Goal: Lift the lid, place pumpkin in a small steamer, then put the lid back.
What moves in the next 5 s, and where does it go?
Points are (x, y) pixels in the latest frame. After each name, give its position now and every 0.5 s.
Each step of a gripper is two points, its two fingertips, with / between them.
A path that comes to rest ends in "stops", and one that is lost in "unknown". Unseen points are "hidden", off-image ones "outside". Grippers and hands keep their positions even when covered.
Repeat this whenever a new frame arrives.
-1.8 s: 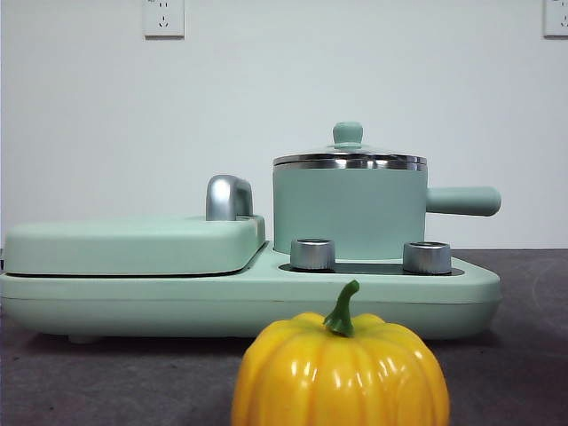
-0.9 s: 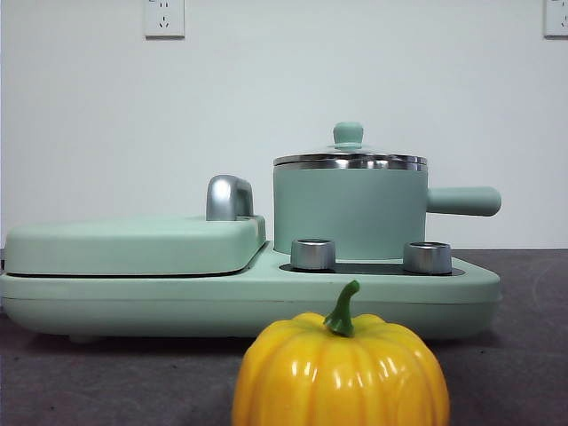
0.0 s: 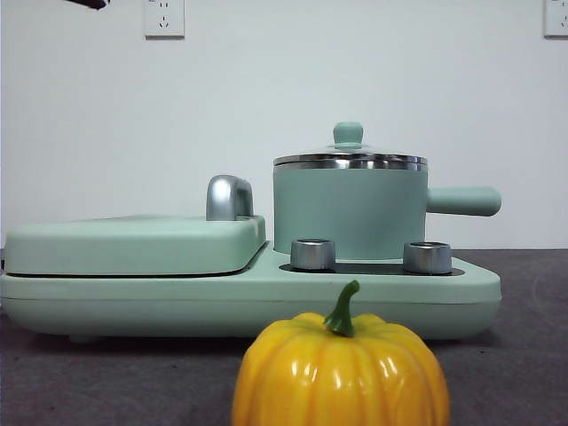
glass lid with green knob: (350, 149) (350, 149) (350, 149) (350, 149) (350, 149) (350, 149) (350, 149) (350, 149) (305, 127) (247, 112) (180, 119)
left gripper: (102, 6)/(109, 0) (117, 31)/(149, 0) (146, 49)/(197, 0) (217, 59)/(267, 14) (262, 100)/(316, 62) (318, 124)/(374, 101) (331, 144)/(370, 134) (336, 143)/(362, 138) (293, 117)/(317, 113) (238, 99)/(260, 95) (172, 106)/(193, 104)
right gripper: outside outside outside outside outside outside outside outside outside (338, 0)/(414, 101) (253, 250)/(372, 284)

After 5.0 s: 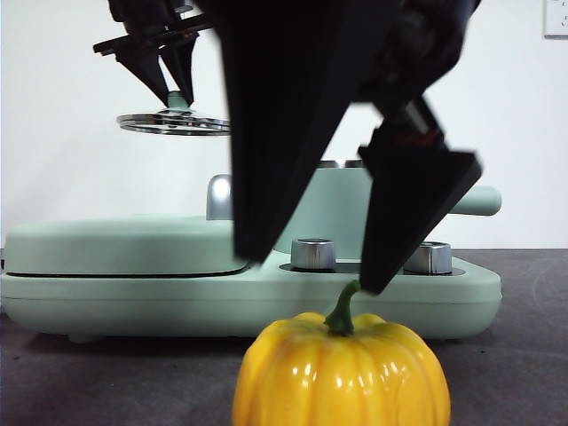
glass lid with green knob: (177, 119) (172, 119) (169, 119) (169, 119) (169, 119) (169, 119) (168, 119) (192, 118) (268, 109) (338, 109) (356, 131)
yellow-orange pumpkin: (341, 382) (342, 383) (330, 281) (321, 109) (337, 152) hidden hidden hidden hidden hidden hidden
left gripper: (169, 106)/(190, 105) (165, 106)/(185, 104) (162, 106)/(182, 103) (162, 106)/(182, 103) (162, 106)/(182, 103) (162, 106)/(182, 103) (161, 106)/(181, 103) (183, 104)/(204, 101) (254, 91)/(280, 87) (321, 91)/(350, 86) (340, 116)/(368, 111)
right gripper: (250, 261)/(371, 291) (264, 362)/(376, 352) (267, 309)/(370, 288) (277, 113)/(360, 115) (303, 155)/(367, 157) (308, 202)/(368, 203) (308, 176)/(373, 181) outside outside outside outside

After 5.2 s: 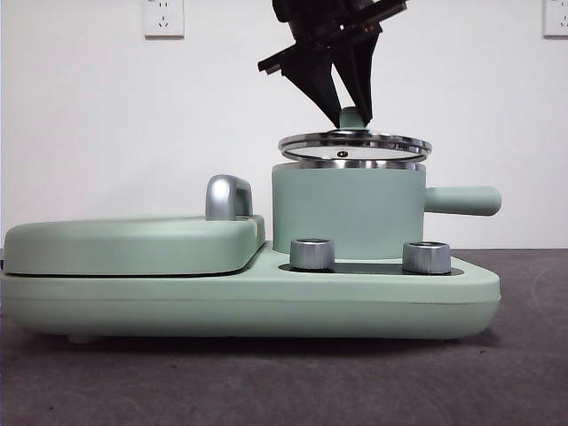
left gripper: (341, 128)/(368, 123) (339, 136)/(367, 132) (339, 138)/(367, 133) (336, 142)/(362, 137) (311, 133)/(379, 120) outside outside outside outside outside outside

